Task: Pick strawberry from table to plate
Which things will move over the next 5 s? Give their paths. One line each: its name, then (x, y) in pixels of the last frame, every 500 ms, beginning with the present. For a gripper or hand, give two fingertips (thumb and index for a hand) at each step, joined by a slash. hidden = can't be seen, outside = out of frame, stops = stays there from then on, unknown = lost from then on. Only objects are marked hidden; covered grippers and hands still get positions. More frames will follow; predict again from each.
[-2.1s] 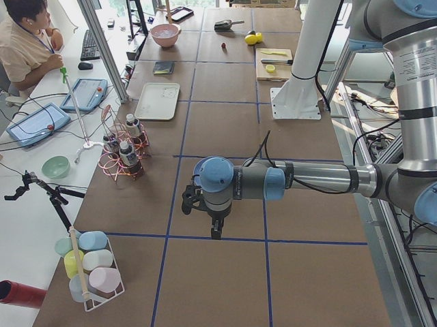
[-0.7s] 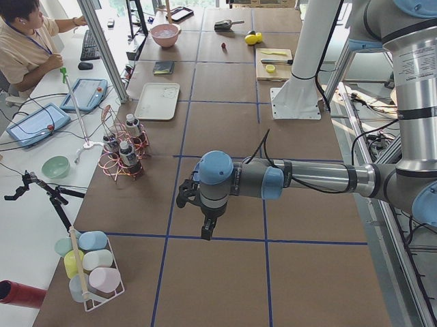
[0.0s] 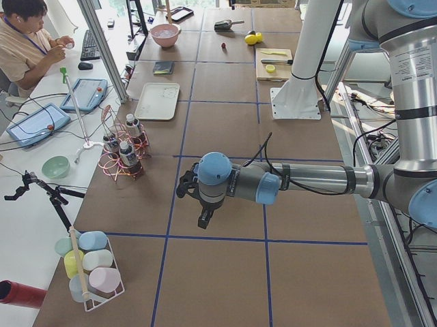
blue plate: (214, 170) (214, 170) (214, 170) (214, 170) (214, 170) (210, 145) (218, 124) (225, 103) (227, 97) stops
hand (person's right) on the left: (63, 46)/(66, 47) (66, 49)/(69, 50) (66, 50)/(69, 51) (66, 51)/(70, 52) (66, 51)/(70, 52) (66, 51)/(68, 51) (64, 50)/(67, 50) (63, 48)/(67, 49) (58, 42)/(59, 42) (50, 34)/(49, 31) (45, 29)/(42, 24)
hand (person's left) on the right: (67, 44)/(72, 45) (66, 46)/(71, 47) (65, 47)/(70, 48) (65, 48)/(70, 49) (65, 48)/(70, 49) (66, 46)/(70, 47) (66, 48)/(71, 49) (66, 49)/(72, 51) (81, 43)/(87, 44) (104, 33)/(110, 33) (118, 26)/(124, 24)
robot's left gripper: (205, 224)/(215, 202) (205, 210)/(211, 190) (208, 203)/(213, 184) (210, 201)/(216, 184) (211, 193)/(213, 187) (205, 168)/(206, 167) (216, 126)/(216, 125) (228, 112)/(228, 111) (227, 111)/(227, 111) (227, 113)/(227, 112) (228, 113)/(228, 105)

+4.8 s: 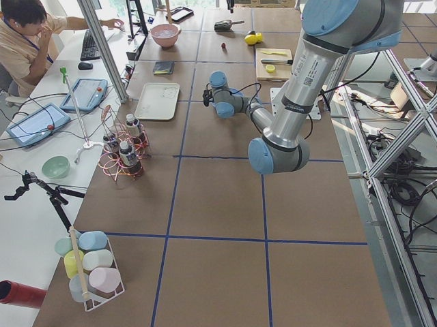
hand (person's right) on the left: (45, 29)/(42, 24) (45, 28)/(42, 24) (44, 27)/(43, 23) (48, 43)/(49, 43) (44, 50)/(48, 51) (39, 57)/(43, 58) (38, 71)/(41, 73) (36, 85)/(40, 88) stops
hand (person's left) on the right: (119, 27)/(125, 25) (113, 25)/(120, 21) (95, 20)/(103, 17) (71, 41)/(76, 42) (55, 53)/(58, 57) (53, 54)/(57, 58) (55, 55)/(58, 58) stops
robot's left gripper: (227, 115)/(227, 108) (228, 110)/(229, 101) (229, 110)/(229, 100) (229, 109)/(229, 99) (228, 109)/(229, 99) (228, 108)/(229, 98) (228, 108)/(229, 98) (226, 106)/(227, 95) (218, 111)/(218, 100) (218, 116)/(218, 104) (218, 116)/(218, 104)
robot's right gripper: (232, 15)/(229, 12) (229, 27)/(228, 23) (222, 42)/(222, 37) (222, 47)/(222, 41) (223, 49)/(223, 44) (224, 51)/(224, 45) (224, 51)/(224, 49) (219, 58)/(220, 57) (222, 82)/(224, 81) (222, 99)/(224, 97) (225, 103)/(227, 101)

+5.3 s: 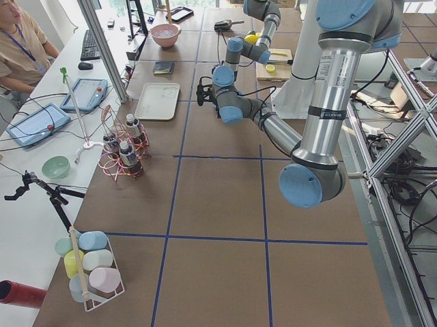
hand (person's left) on the right: (57, 57)/(59, 59) (56, 57)/(59, 60) (56, 57)/(59, 60) (43, 25)/(42, 22) (36, 7)/(33, 2) stops
robot's left gripper: (219, 116)/(219, 104) (219, 116)/(219, 104) (219, 116)/(219, 104) (217, 128)/(218, 116) (203, 165)/(209, 153) (182, 197)/(192, 185) (202, 219)/(210, 196) (209, 225)/(216, 202) (194, 225)/(202, 202) (192, 228)/(201, 205) (193, 230)/(201, 207)
robot's right gripper: (226, 103)/(227, 101) (226, 104)/(229, 100) (225, 100)/(230, 94) (223, 64)/(228, 60) (225, 34)/(226, 30) (226, 15)/(224, 12) (228, 9)/(227, 5) (229, 9)/(229, 5) stops

